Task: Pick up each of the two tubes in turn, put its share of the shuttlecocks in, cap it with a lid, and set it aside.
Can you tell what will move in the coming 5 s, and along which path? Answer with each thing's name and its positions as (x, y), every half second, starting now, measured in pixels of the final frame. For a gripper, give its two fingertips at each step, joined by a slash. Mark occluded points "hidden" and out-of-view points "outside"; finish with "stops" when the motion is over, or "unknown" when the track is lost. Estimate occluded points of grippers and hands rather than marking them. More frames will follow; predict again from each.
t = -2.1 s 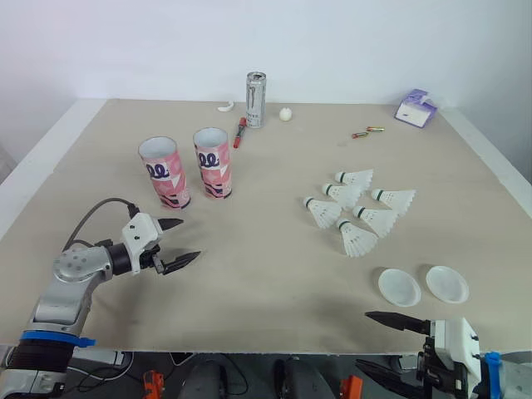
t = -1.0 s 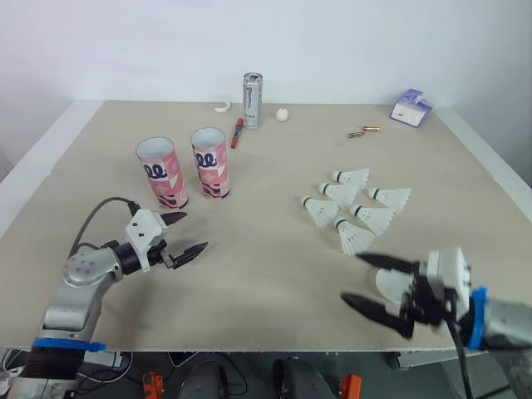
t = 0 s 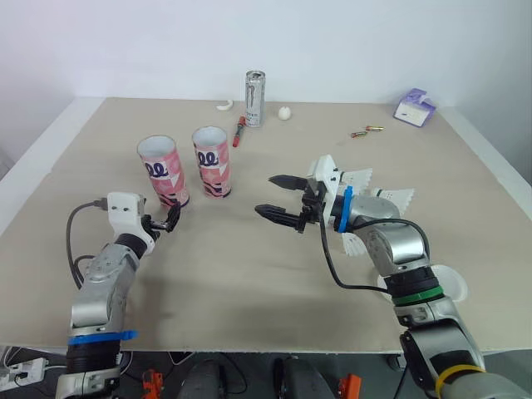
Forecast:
pink shuttlecock tube: (164, 171) (164, 171) (164, 170) (163, 166) (157, 166) (188, 202) (235, 229) (258, 234) stops
left gripper: (144, 199)/(179, 201) (150, 190)/(187, 198) (155, 186)/(191, 192) (155, 182)/(191, 187) (150, 183)/(183, 188) (180, 212)/(202, 230) (224, 236)/(233, 263) (244, 243)/(247, 270) stops
right gripper: (269, 179)/(254, 208) (267, 181)/(254, 210) (269, 182)/(255, 211) (270, 183)/(256, 213) (271, 185)/(258, 217) (278, 202)/(265, 238) (299, 221)/(281, 254) (336, 237)/(308, 257) (366, 240)/(330, 245) (364, 232)/(334, 235) (363, 235)/(347, 238)

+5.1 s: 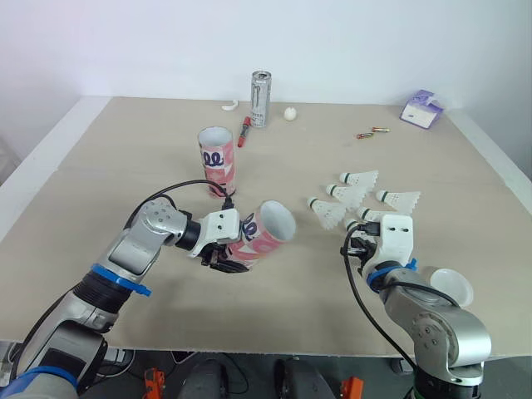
pink shuttlecock tube: (261, 234) (265, 229) (269, 223) (268, 224) (265, 227) stops
white shuttlecock: (362, 237) (335, 218) (308, 200) hidden hidden hidden hidden hidden hidden hidden hidden
white shuttlecock: (327, 212) (329, 212) (330, 213) (328, 212) (325, 211) (322, 210) (322, 209) (322, 208) (333, 179) (330, 164) (299, 204)
left gripper: (246, 243)/(249, 269) (251, 238)/(254, 264) (256, 233)/(259, 259) (254, 234)/(258, 261) (252, 237)/(254, 263) (249, 239)/(251, 266) (249, 240)/(251, 266) stops
right gripper: (362, 235)/(350, 239) (338, 224)/(330, 228) (314, 212)/(310, 217) (317, 209)/(304, 214) (327, 208)/(302, 213) (337, 208)/(300, 213) (330, 205)/(304, 208) (323, 201)/(307, 203) (325, 179)/(318, 181) (324, 173)/(314, 181) (327, 210)/(304, 223)

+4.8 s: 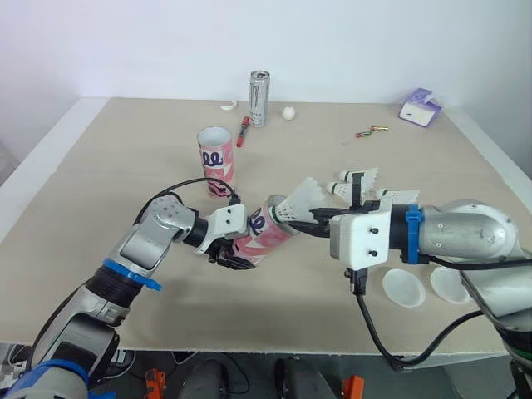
white shuttlecock: hidden hidden (381, 220) (380, 220) (380, 220) (381, 211) (383, 189) (318, 202) (286, 219) (282, 222) hidden
right gripper: (308, 210)/(288, 224) (355, 210)/(328, 222) (402, 209)/(369, 220) (390, 212)/(367, 220) (378, 215)/(364, 220) (372, 211)/(365, 214) (374, 197)/(370, 201) (325, 211)/(311, 221) (307, 172)/(293, 219) (287, 203)/(285, 218) (273, 222)/(274, 227)

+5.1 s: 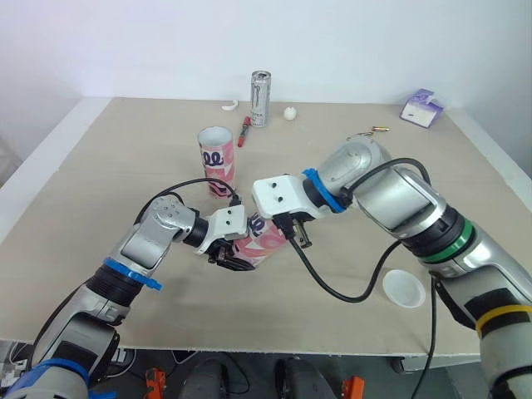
pink shuttlecock tube: (266, 233) (266, 232) (276, 231) (287, 234) (299, 240) stops
white shuttlecock: hidden hidden (284, 221) (291, 221) (303, 226) (301, 229) (301, 230) (301, 230) (300, 229) hidden hidden
white plastic lid: (404, 288) (402, 287) (413, 292) (417, 294) (415, 293) (414, 293) (414, 291) (403, 279) (365, 254) (306, 224) (303, 218)
left gripper: (253, 242)/(255, 268) (253, 241)/(256, 267) (269, 242)/(272, 268) (290, 244)/(295, 272) (303, 252)/(308, 280) (301, 254)/(307, 282) stops
right gripper: (271, 224)/(272, 229) (271, 218)/(272, 222) (314, 217)/(315, 221) (382, 234)/(379, 247) (418, 240)/(407, 275) (413, 254)/(403, 288) (413, 263)/(406, 285) (402, 260)/(400, 265) (359, 231)/(359, 236) (293, 199)/(295, 205) (288, 196)/(291, 203)

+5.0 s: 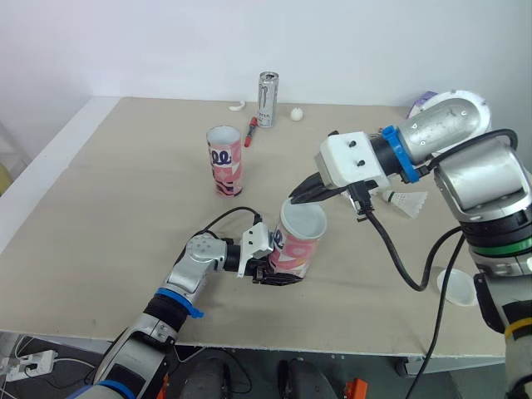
white plastic lid: (303, 218) (303, 219) (303, 219) (302, 219) (299, 219) (296, 220) (297, 221) (299, 222) (297, 224) (293, 224) (289, 224)
left gripper: (298, 251)/(303, 279) (298, 251)/(303, 279) (298, 251)/(303, 279) (298, 251)/(303, 279) (297, 250)/(302, 278) (294, 250)/(299, 278) (294, 250)/(299, 279) (295, 249)/(300, 280) (292, 245)/(297, 283) (280, 243)/(282, 282) (268, 240)/(268, 281)
right gripper: (288, 196)/(291, 203) (288, 199)/(292, 208) (294, 180)/(299, 199) (298, 169)/(300, 190) (286, 213)/(286, 219) (283, 216)/(283, 221) (297, 215)/(298, 219) (347, 221)/(345, 230) (320, 257)/(314, 288) (301, 250)/(294, 284) (284, 243)/(275, 281)

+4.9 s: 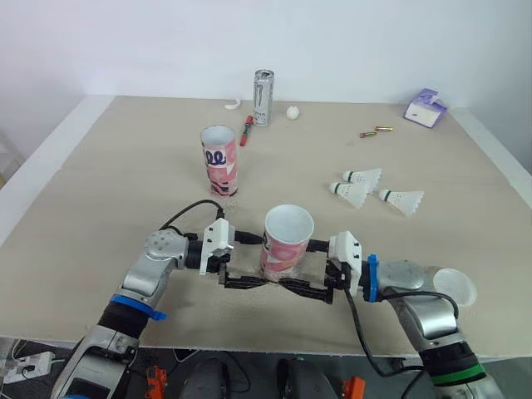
pink shuttlecock tube: (286, 244) (287, 244) (278, 241) (276, 240) (374, 220) (509, 209) (521, 225) (520, 231) (515, 239) (512, 241) (513, 248)
white plastic lid: (289, 224) (290, 224) (278, 220) (276, 222) (384, 201) (524, 182) hidden hidden hidden hidden hidden
left gripper: (270, 240)/(270, 282) (258, 241)/(261, 280) (255, 240)/(259, 280) (250, 242)/(256, 280) (257, 240)/(262, 280) (264, 239)/(268, 280) (265, 240)/(269, 281) (266, 243)/(269, 284) (268, 244)/(271, 285) (265, 240)/(270, 279) (242, 215)/(259, 244)
right gripper: (287, 244)/(278, 282) (274, 243)/(263, 277) (264, 242)/(254, 276) (263, 245)/(254, 273) (353, 228)/(334, 245) (486, 218)/(457, 222) (505, 230)/(477, 234) (508, 233)/(476, 237) (510, 242)/(474, 247) (492, 253)/(447, 255) (374, 209)/(345, 228)

